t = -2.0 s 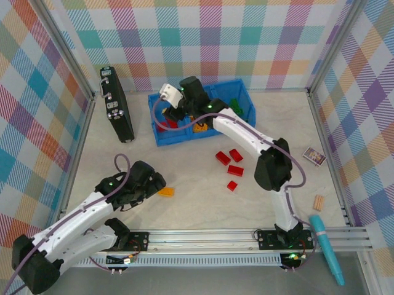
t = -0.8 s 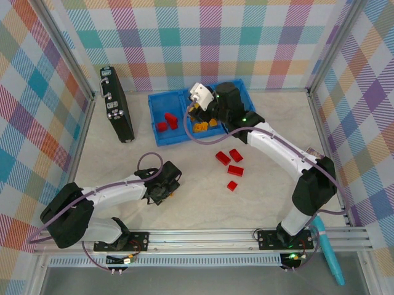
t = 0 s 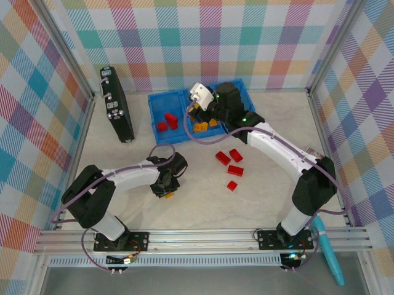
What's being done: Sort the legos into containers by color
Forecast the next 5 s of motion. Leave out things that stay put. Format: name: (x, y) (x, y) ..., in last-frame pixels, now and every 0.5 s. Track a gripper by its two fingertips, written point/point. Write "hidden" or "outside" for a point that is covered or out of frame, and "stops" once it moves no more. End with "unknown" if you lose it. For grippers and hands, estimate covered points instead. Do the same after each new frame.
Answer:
long yellow lego brick: (167, 194) (187, 160) hidden (199, 119) (202, 120) (202, 120) hidden hidden hidden hidden hidden
robot's left gripper: (164, 192)/(169, 189) (184, 156)/(190, 155) (195, 113)/(202, 113) (202, 106)/(208, 106) (196, 104)/(209, 104) (189, 88)/(204, 89) (151, 63)/(175, 64) (84, 77)/(115, 72) (51, 119)/(85, 112) (52, 133)/(88, 129) (61, 127)/(97, 126)
robot's right gripper: (189, 108)/(199, 94) (215, 122)/(228, 112) (233, 154)/(247, 149) (238, 171)/(250, 171) (233, 184)/(246, 185) (229, 188)/(243, 189) (224, 185)/(237, 185) (226, 187)/(236, 185) (206, 155)/(214, 152) (171, 117)/(178, 112) (165, 125)/(171, 117)

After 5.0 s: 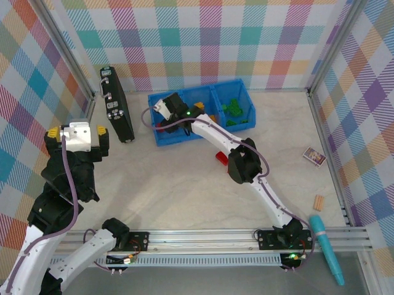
long red lego brick: (223, 158) (223, 158) (223, 158) (223, 158) (224, 159) (225, 160) hidden hidden hidden hidden (167, 133)
robot's left gripper: (61, 127)/(97, 126) (69, 123)/(104, 123) (82, 118)/(116, 121) (83, 118)/(117, 121) (84, 119)/(118, 123) (81, 121)/(116, 123) (77, 122)/(112, 124) (79, 123)/(114, 125) (83, 122)/(117, 124) (84, 124)/(118, 125) (83, 127)/(116, 128)
robot's right gripper: (165, 125)/(171, 117) (169, 125)/(178, 113) (210, 143)/(223, 134) (210, 155)/(222, 147) (215, 162)/(225, 155) (220, 162)/(225, 159) (179, 126)/(183, 121) (166, 128)/(169, 123) (166, 130)/(169, 125) (171, 135)/(176, 125) (225, 139)/(237, 130)

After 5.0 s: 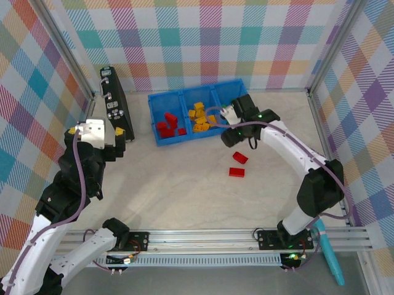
long red lego brick: (241, 158) (241, 158) (241, 158) (241, 159) (227, 139) (184, 102) (176, 115) (169, 124) hidden (171, 136) (171, 136)
robot's left gripper: (83, 127)/(116, 128) (88, 129)/(120, 131) (90, 129)/(122, 131) (92, 129)/(124, 132) (99, 131)/(130, 140) (112, 136)/(140, 148) (119, 134)/(145, 148) (121, 134)/(146, 148) (118, 134)/(145, 148) (119, 135)/(145, 149) (122, 133)/(148, 146)
robot's right gripper: (226, 139)/(238, 130) (236, 153)/(250, 146) (234, 159)/(246, 153) (237, 160)/(244, 157) (228, 137)/(233, 135) (182, 109)/(186, 105) (172, 119)/(176, 115) (168, 131)/(171, 126) (170, 132)/(176, 120) (218, 162)/(223, 145) (230, 177)/(237, 162)

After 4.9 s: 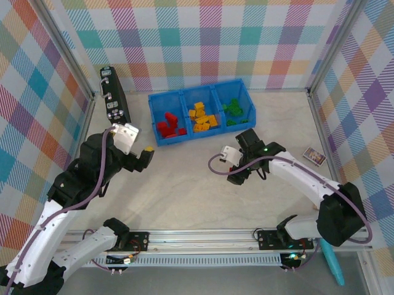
long red lego brick: (236, 172) (236, 172) (236, 172) (216, 139) (173, 119) (165, 127) (167, 130) stops
robot's left gripper: (122, 133)/(148, 147) (121, 134)/(147, 147) (119, 134)/(146, 147) (117, 134)/(144, 147) (114, 136)/(141, 149) (109, 136)/(138, 147) (110, 134)/(139, 142) (117, 131)/(144, 133) (114, 149)/(135, 144) (122, 152)/(142, 148) (122, 148)/(142, 145)
robot's right gripper: (231, 177)/(237, 161) (233, 177)/(238, 161) (234, 177)/(237, 169) (223, 153)/(225, 148) (174, 118)/(175, 112) (169, 127)/(170, 122) (168, 131)/(170, 119) (167, 122)/(174, 100) (202, 152)/(214, 133) (259, 149)/(281, 146) (256, 147)/(276, 146)

